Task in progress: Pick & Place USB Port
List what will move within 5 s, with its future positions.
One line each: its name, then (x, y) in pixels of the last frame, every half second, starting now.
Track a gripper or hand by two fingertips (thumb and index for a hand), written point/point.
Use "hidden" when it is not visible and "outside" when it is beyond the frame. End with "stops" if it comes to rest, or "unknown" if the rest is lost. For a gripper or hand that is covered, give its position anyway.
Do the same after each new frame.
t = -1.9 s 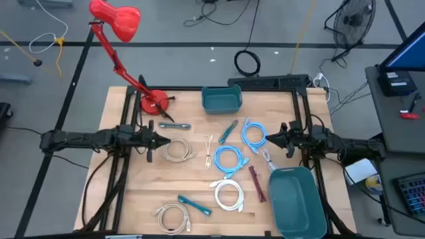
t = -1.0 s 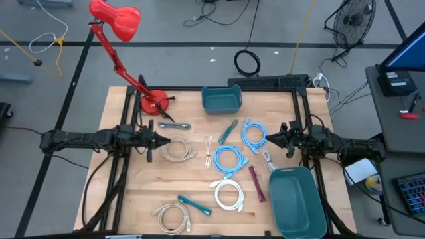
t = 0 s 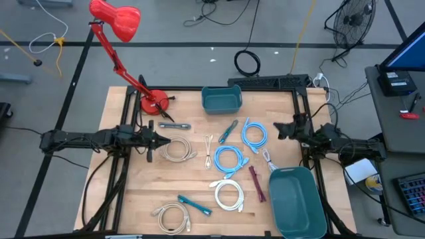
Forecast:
robot's left gripper: (171, 142)/(171, 143) (171, 142)/(171, 143) (157, 114)/(157, 115) (114, 86)/(114, 86) (154, 108)/(154, 109) (172, 100)/(172, 101) (180, 108)/(180, 109) (166, 116)/(167, 117) (173, 126)/(173, 129) (180, 125)/(179, 134) (176, 122)/(176, 130)
robot's right gripper: (272, 124)/(272, 124) (278, 111)/(278, 111) (281, 107)/(281, 107) (282, 106)/(282, 106) (281, 107)/(281, 107) (280, 108)/(280, 108) (301, 98)/(299, 96) (249, 116)/(251, 108) (245, 119)/(247, 111) stops

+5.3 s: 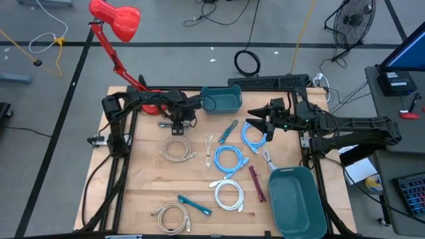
gray bundled USB cable: (175, 125) (175, 125) (176, 123) (177, 120) (191, 112) (212, 100) (219, 97) (221, 99) (222, 101) stops
robot's left gripper: (175, 121)/(176, 129) (179, 126)/(180, 130) (176, 130)/(176, 131) (177, 123)/(177, 124) (199, 108)/(199, 109) (221, 92)/(221, 93) (227, 93)/(227, 94) (228, 96)/(228, 97) (229, 103)/(229, 104) (227, 98)/(228, 103) (229, 89)/(230, 97)
robot's right gripper: (246, 119)/(248, 112) (246, 119)/(248, 112) (246, 119)/(248, 112) (246, 119)/(248, 112) (246, 119)/(248, 112) (248, 128)/(248, 121) (254, 131)/(255, 123) (255, 131)/(256, 124) (254, 130)/(256, 122) stops

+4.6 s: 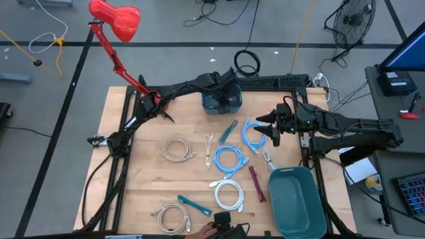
human hand: (216, 230)/(212, 224) (213, 238)/(212, 233) outside outside outside outside outside outside outside outside outside
robot's left gripper: (226, 98)/(227, 104) (230, 89)/(232, 97) (222, 123)/(222, 124) (215, 120)/(215, 120) (217, 113)/(217, 113) (219, 111)/(219, 111) (222, 125)/(222, 125) (218, 133)/(218, 133) (196, 140)/(196, 141) (182, 143)/(182, 144) (181, 145)/(181, 146)
robot's right gripper: (254, 127)/(256, 119) (254, 127)/(256, 119) (254, 127)/(256, 120) (254, 128)/(256, 120) (254, 127)/(256, 120) (254, 127)/(256, 120) (254, 128)/(256, 120) (254, 130)/(256, 123) (247, 134)/(246, 127) (232, 143)/(234, 137) (239, 137)/(243, 133)

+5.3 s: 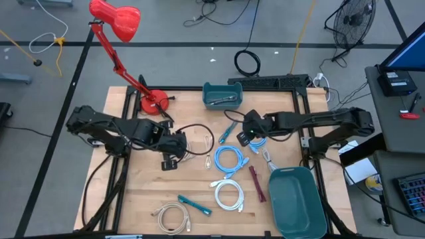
blue coiled cable: (254, 135) (254, 135) (254, 135) (253, 136) (255, 144) (263, 159) (290, 197) (291, 199) (288, 198) stops
robot's right gripper: (244, 131)/(248, 128) (245, 133)/(250, 131) (243, 138)/(247, 135) (240, 141)/(244, 139) (245, 144)/(246, 143) (262, 173)/(263, 172) (288, 210)/(288, 208) (285, 207)/(286, 206) (282, 205)/(284, 204) (277, 205)/(279, 204) (277, 203)/(283, 199)

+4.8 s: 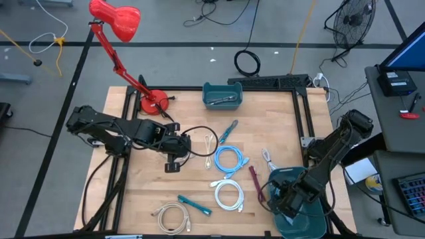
blue coiled cable: (229, 160) (229, 160) (229, 160) (229, 160) (229, 160) (229, 160) (229, 160) (230, 159) (230, 151) (231, 140) (250, 143)
robot's right gripper: (277, 204)/(284, 199) (264, 198)/(269, 195) (234, 167)/(237, 163) (227, 168)/(228, 163) (234, 176)/(233, 170) (238, 173)/(236, 166) (238, 172)/(236, 166) (237, 174)/(235, 168) (237, 166)/(237, 164) (222, 147)/(222, 146) (243, 157)/(244, 156)

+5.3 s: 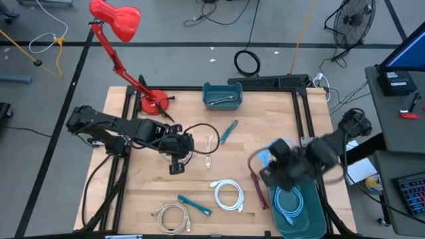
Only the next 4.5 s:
blue coiled cable: (278, 155) (294, 190) (294, 189) (296, 187) (295, 194) (293, 202) (291, 204) stops
robot's left gripper: (188, 153)/(189, 154) (184, 162)/(184, 163) (181, 165)/(181, 166) (182, 165)/(182, 166) (184, 163)/(184, 164) (183, 163)/(183, 164) (182, 163)/(182, 164) (182, 163)/(182, 164) (192, 160)/(192, 161) (211, 142)/(212, 143)
robot's right gripper: (268, 168)/(269, 167) (283, 197)/(285, 197) (283, 195)/(284, 195) (285, 192)/(287, 191) (292, 199)/(294, 199) (284, 202)/(285, 202) (278, 206)/(282, 205) (270, 187)/(276, 186) (264, 155)/(267, 154) (267, 126)/(270, 124)

